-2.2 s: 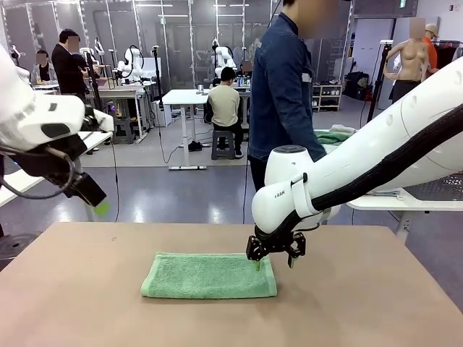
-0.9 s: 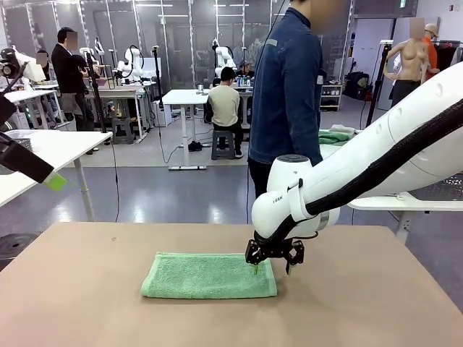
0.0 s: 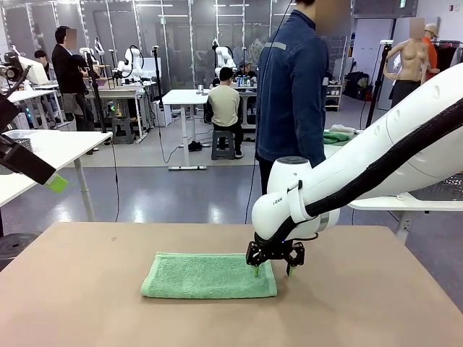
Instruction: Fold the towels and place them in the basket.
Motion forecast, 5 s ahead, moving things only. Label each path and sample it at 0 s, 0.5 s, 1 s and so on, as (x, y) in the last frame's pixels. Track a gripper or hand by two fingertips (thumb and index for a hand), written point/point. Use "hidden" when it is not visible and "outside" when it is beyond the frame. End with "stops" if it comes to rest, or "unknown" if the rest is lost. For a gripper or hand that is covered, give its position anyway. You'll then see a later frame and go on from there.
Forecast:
green towel: (210, 276) (210, 276) (211, 276) (212, 276) (220, 277) (259, 275) (252, 274) (238, 274) (231, 275) stops
light grey towel: (342, 131) (342, 131) (342, 131) (343, 129) (348, 109) (339, 132) hidden hidden hidden hidden hidden
hand on the left: outside (320, 170)/(317, 179) outside (318, 163)/(315, 171) (340, 144)/(342, 150) (352, 114)/(354, 119) (350, 118)/(354, 124) outside outside outside outside
hand on the right: outside (335, 109)/(336, 115) (338, 123)/(342, 127) (339, 123)/(344, 125) (353, 87)/(358, 86) (340, 104)/(344, 107) outside outside outside outside outside
robot's right gripper: (287, 275)/(257, 274) (276, 278)/(265, 277) (267, 274)/(266, 274) (266, 273)/(264, 273) (273, 273)/(271, 273) (304, 253)/(302, 254) (284, 242)/(282, 242) (253, 240)/(251, 240) (227, 248)/(225, 248) (222, 254)/(213, 255) (226, 251)/(199, 254)

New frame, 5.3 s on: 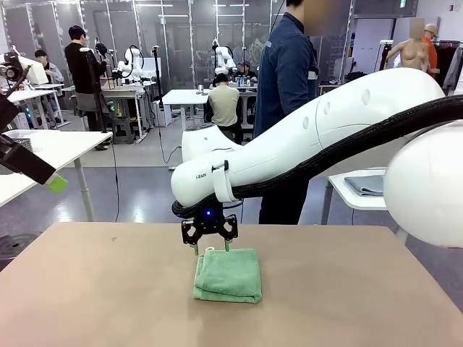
green towel: (228, 276) (228, 276) (228, 276) (228, 276) (228, 276) (228, 276) (228, 276) (228, 276) (228, 276) (226, 276) (218, 275)
light grey towel: hidden hidden hidden hidden hidden (355, 160) (358, 159) (351, 151) (344, 135) hidden hidden
robot's right gripper: (225, 250)/(199, 253) (229, 248)/(198, 251) (228, 249)/(198, 251) (228, 249)/(198, 251) (230, 245)/(199, 246) (269, 251)/(238, 242) (273, 263)/(248, 248) (266, 277)/(242, 260) (261, 282)/(237, 265) (241, 275)/(239, 273) (242, 276)/(235, 270)

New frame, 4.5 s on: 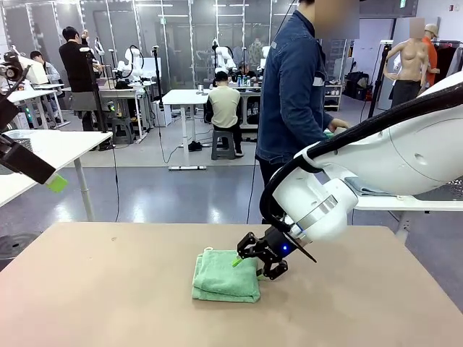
green towel: (226, 276) (218, 275) (218, 275) (219, 275) (251, 273) (296, 272) (331, 273) (366, 275) (381, 277) (381, 279) (382, 282)
hand on the left: outside outside outside outside outside (348, 156)/(350, 163) (364, 167)/(366, 174) (380, 178)/(383, 184) (367, 184)/(369, 191) (336, 187)/(333, 195) (305, 190)/(298, 200)
robot's right gripper: (241, 275)/(239, 273) (242, 276)/(235, 270) (239, 273)/(238, 272) (239, 273)/(238, 272) (255, 259)/(254, 258) (315, 260)/(314, 259) (365, 267)/(363, 267) (397, 270)/(395, 269) (415, 269)/(388, 259) (423, 249)/(390, 241) (411, 212)/(376, 213)

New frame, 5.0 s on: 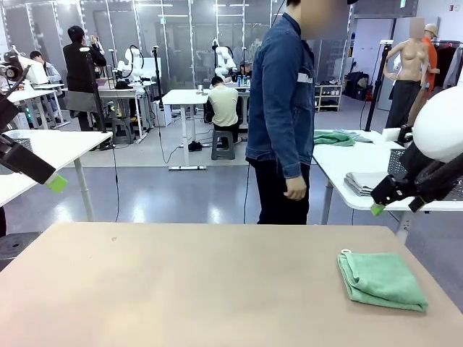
green towel: (331, 138) (331, 138) (331, 138) (333, 135) (302, 151) (231, 176) (216, 186) (201, 244) (201, 291) (204, 288) (204, 288)
hand on the left: (305, 190)/(298, 200) (314, 186)/(306, 195) (316, 182)/(309, 192) (292, 184)/(285, 194) (294, 166)/(290, 175) (223, 154)/(220, 166) (171, 146)/(168, 162) (145, 189)/(143, 207) (158, 235)/(158, 250) (169, 219)/(168, 233) (173, 215)/(172, 224)
hand on the right: outside (319, 134)/(323, 137) (331, 131)/(336, 133) (338, 122)/(343, 124) (305, 127)/(311, 130) (247, 144)/(249, 154) (261, 141)/(258, 155) (266, 192)/(260, 209) (260, 240)/(258, 257) (263, 224)/(274, 234) (270, 198)/(278, 206)
robot's left gripper: (61, 187)/(31, 168) (61, 187)/(31, 168) (61, 187)/(31, 168) (61, 187)/(31, 168) (59, 182)/(29, 164) (64, 172)/(34, 154) (61, 183)/(33, 166) stops
robot's right gripper: (411, 212)/(376, 213) (400, 215)/(365, 221) (404, 213)/(369, 219) (403, 213)/(368, 219) (408, 186)/(373, 199) (397, 159)/(363, 178) (385, 162)/(352, 179) stops

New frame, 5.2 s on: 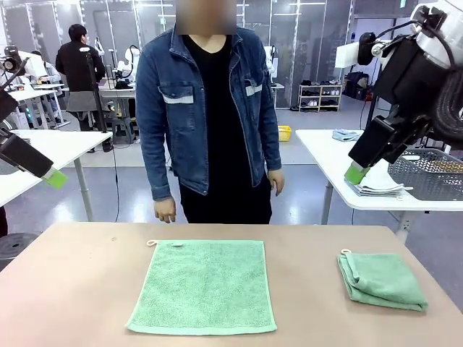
blue-grey towel: (351, 136) (351, 136) hidden hidden hidden hidden (340, 137) (330, 143) (326, 147) (321, 149) (348, 136)
hand on the left: (174, 215)/(173, 222) (229, 215)/(225, 224) (260, 197)/(254, 207) outside outside outside outside (347, 127)/(349, 133) (347, 126)/(349, 133) (344, 131)/(341, 140) (362, 120)/(360, 128)
hand on the right: (272, 187)/(277, 195) (283, 177)/(291, 184) outside outside outside outside (326, 122)/(334, 119) (326, 115)/(334, 113) (323, 114)/(328, 114) outside outside
robot's left gripper: (61, 183)/(33, 166) (49, 216)/(35, 182) (53, 256)/(64, 212) (101, 271)/(108, 231) (117, 283)/(122, 247) (116, 283)/(122, 246) (119, 301)/(126, 266) (124, 323)/(133, 288) (120, 340)/(132, 305) outside/(133, 313) outside/(133, 317)
robot's right gripper: (385, 162)/(351, 179) (363, 186)/(341, 215) (314, 235)/(306, 275) (297, 266)/(291, 305) (298, 273)/(292, 311) (298, 277)/(292, 315) (290, 295)/(284, 330) (289, 308)/(281, 342) (286, 311)/(277, 344) (283, 315)/outside (275, 313)/(273, 346)

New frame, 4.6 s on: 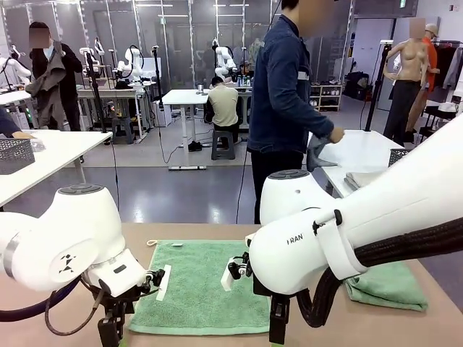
green towel: (204, 288) (204, 288) (204, 289) (203, 290) (202, 291) (202, 292) (204, 293) (207, 290) (210, 287) (211, 283) (212, 278)
blue-grey towel: (320, 150) (355, 133) (369, 133) (349, 157) (345, 157) (343, 157) (347, 155) hidden hidden hidden (354, 160)
hand on the left: (343, 132)/(339, 141) (367, 117)/(365, 125) (371, 123)/(368, 130) (342, 158)/(340, 167) (332, 158)/(328, 167) (339, 148)/(335, 158) (363, 142)/(360, 151) (369, 146)/(369, 153) outside outside (349, 162)/(346, 167)
hand on the right: outside outside (346, 100)/(354, 100) outside outside outside (336, 125)/(341, 127) outside outside outside outside
robot's left gripper: outside/(132, 314) outside/(133, 318) outside/(133, 333) (132, 338)/(133, 337) (133, 337)/(134, 336) (134, 335)/(134, 333) (133, 310)/(133, 309) (137, 289)/(138, 287) (156, 261)/(157, 260) (160, 249)/(160, 248) (161, 249)/(161, 248)
robot's right gripper: (283, 315)/outside (272, 313)/(272, 346) (273, 317)/outside (271, 330)/(271, 334) (270, 326)/(271, 333) (270, 328)/(270, 330) (272, 323)/(273, 326) (270, 296)/(270, 299) (267, 269)/(267, 270) (267, 258)/(267, 259) (270, 257)/(270, 258)

